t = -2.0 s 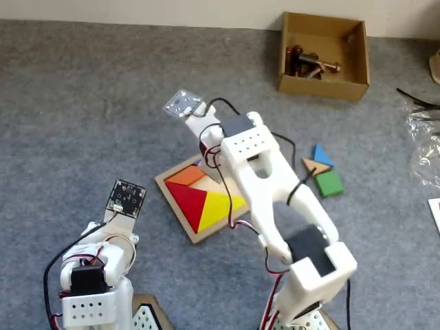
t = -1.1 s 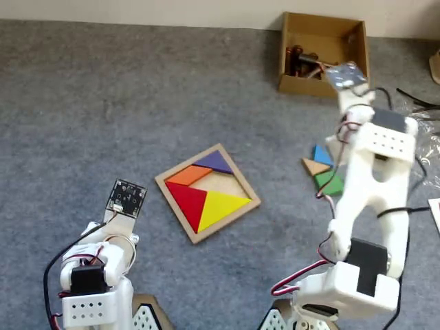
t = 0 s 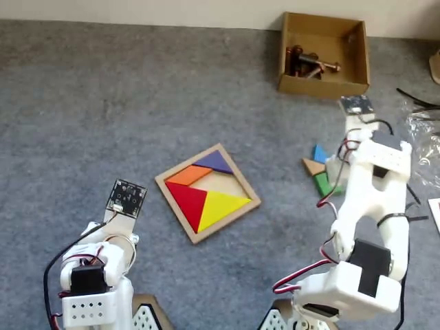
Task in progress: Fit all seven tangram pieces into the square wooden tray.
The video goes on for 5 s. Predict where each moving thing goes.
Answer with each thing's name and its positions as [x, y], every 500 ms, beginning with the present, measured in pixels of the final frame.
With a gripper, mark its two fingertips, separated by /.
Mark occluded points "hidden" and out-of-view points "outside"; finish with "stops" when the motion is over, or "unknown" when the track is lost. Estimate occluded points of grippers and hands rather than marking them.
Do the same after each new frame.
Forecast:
right gripper: [335, 184]/[355, 184] [327, 185]/[348, 181] [339, 183]/[358, 178] [343, 176]/[362, 171] [327, 169]/[347, 163] [315, 160]/[334, 154] [317, 149]/[335, 142] [316, 151]/[335, 143] [316, 156]/[333, 147] [315, 161]/[332, 151] [318, 163]/[335, 152]

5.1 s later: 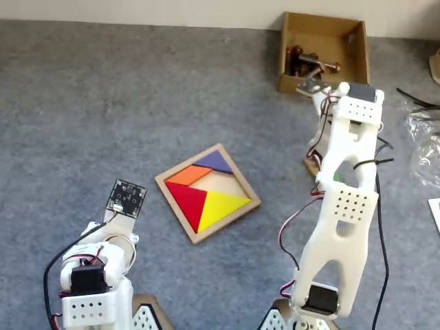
right gripper: [318, 163]/[335, 153] [317, 162]/[334, 152] [315, 161]/[332, 151] [313, 160]/[331, 151] [313, 160]/[330, 151] [313, 159]/[329, 151] [313, 159]/[327, 152] [313, 159]/[325, 152] [313, 158]/[324, 151] [312, 154]/[323, 146] [297, 138]/[310, 130]

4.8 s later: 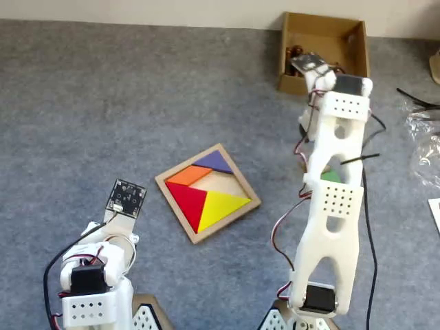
right gripper: [308, 140]/[320, 133] [282, 133]/[294, 126] [252, 147]/[263, 137] [223, 173]/[231, 160] [210, 189]/[214, 175] [206, 196]/[208, 182] [206, 199]/[207, 184] [204, 198]/[205, 183] [204, 198]/[205, 183] [201, 191]/[202, 176] [198, 185]/[199, 171]

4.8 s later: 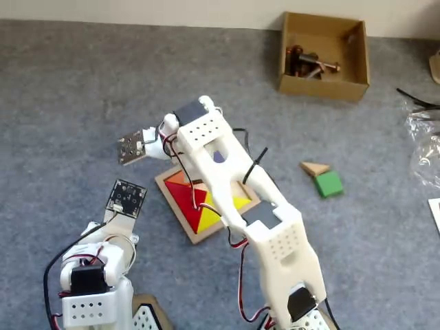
right gripper: [197, 183]/[197, 168] [200, 189]/[201, 174] [203, 193]/[203, 178] [202, 192]/[203, 177] [199, 190]/[201, 175] [196, 188]/[199, 173] [203, 192]/[207, 177] [208, 191]/[212, 176] [208, 191]/[212, 175] [206, 191]/[212, 173] [207, 189]/[213, 171]

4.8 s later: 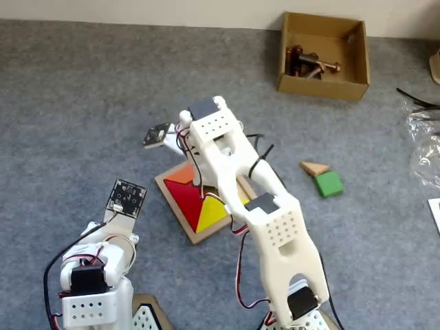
right gripper: [206, 190]/[212, 172] [210, 188]/[216, 169] [214, 185]/[219, 167] [204, 185]/[209, 168] [200, 183]/[205, 167] [198, 180]/[203, 164] [195, 177]/[201, 162] [245, 168]/[255, 154] [295, 158]/[309, 145] [320, 170]/[339, 158] [335, 186]/[358, 174]

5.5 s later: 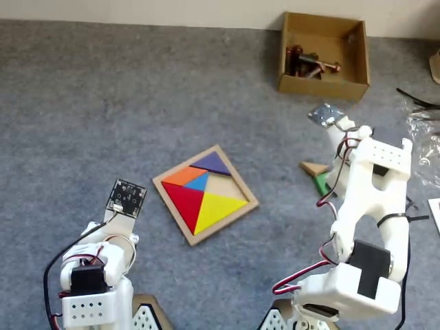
green square piece: [329, 184] hidden hidden hidden hidden hidden hidden [291, 197] [274, 189] [246, 187] hidden
right gripper: [335, 196]/[358, 179] [314, 199]/[342, 180] [313, 199]/[342, 182] [313, 199]/[339, 182] [312, 198]/[336, 183] [309, 198]/[331, 183] [296, 200]/[318, 185] [283, 202]/[305, 187] [261, 195]/[282, 180] [230, 193]/[251, 176] [217, 190]/[235, 173]

